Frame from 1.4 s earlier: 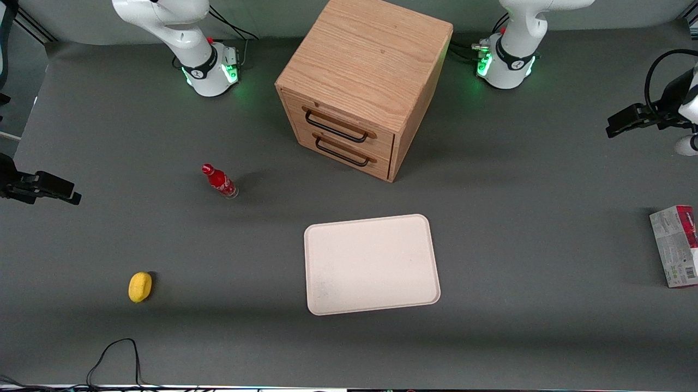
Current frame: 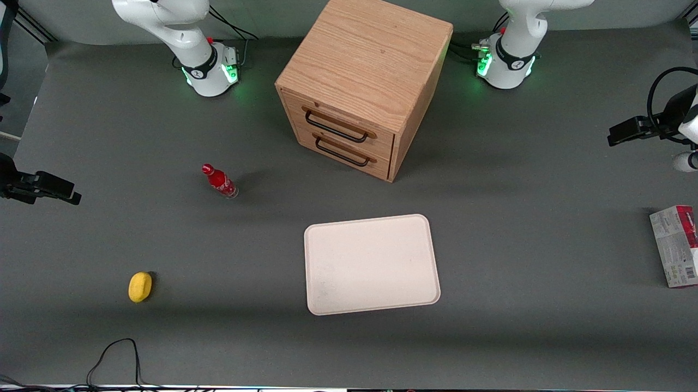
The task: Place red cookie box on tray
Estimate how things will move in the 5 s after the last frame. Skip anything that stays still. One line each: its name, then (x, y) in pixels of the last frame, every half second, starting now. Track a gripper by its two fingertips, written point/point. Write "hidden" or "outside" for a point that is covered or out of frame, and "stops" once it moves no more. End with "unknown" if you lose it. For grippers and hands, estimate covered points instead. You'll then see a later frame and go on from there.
red cookie box: (677, 246) (677, 246) (677, 246) (677, 246) (677, 246) (677, 246) (677, 246) (680, 245) hidden (697, 161) (605, 183)
right gripper: (609, 142)/(611, 132) outside outside outside outside (662, 234)/(675, 232) (665, 239)/(674, 237) (674, 240)/(681, 237) outside outside (542, 189)/(551, 187)

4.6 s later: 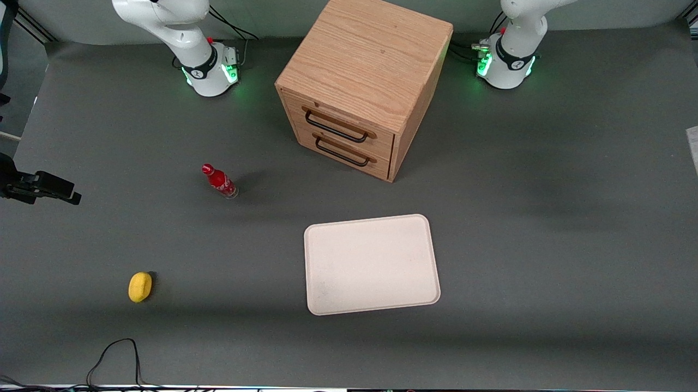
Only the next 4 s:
red cookie box: (697, 161) (587, 188) (473, 221) (427, 245) (418, 257) stops
right gripper: outside (542, 189)/(551, 187) (454, 217)/(466, 215) (413, 240)/(425, 239) (409, 252)/(421, 251) (408, 254)/(422, 252) (404, 254)/(426, 252) (418, 240)/(438, 238) (519, 196)/(534, 193)

